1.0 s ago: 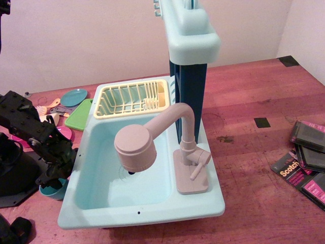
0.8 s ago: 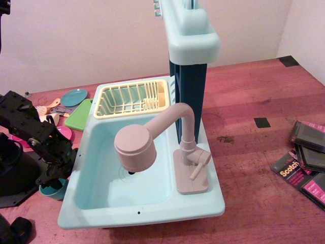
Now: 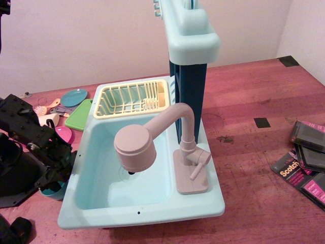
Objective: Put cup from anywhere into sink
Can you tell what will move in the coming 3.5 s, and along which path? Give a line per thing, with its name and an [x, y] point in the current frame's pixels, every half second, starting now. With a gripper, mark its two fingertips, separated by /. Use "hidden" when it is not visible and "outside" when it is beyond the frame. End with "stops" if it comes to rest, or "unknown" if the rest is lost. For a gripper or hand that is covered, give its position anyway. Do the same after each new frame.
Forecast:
teal plastic cup: [55, 188] [55, 187] [55, 186] [57, 170] [63, 149] [86, 131] [113, 132] [100, 165]
black robot gripper: [58, 191]/[75, 175] [61, 188]/[72, 177] [64, 182]/[68, 179] [66, 167]/[70, 164] [71, 146]/[78, 142] [94, 127]/[100, 124] [122, 128]/[128, 125] [109, 163]/[115, 160]

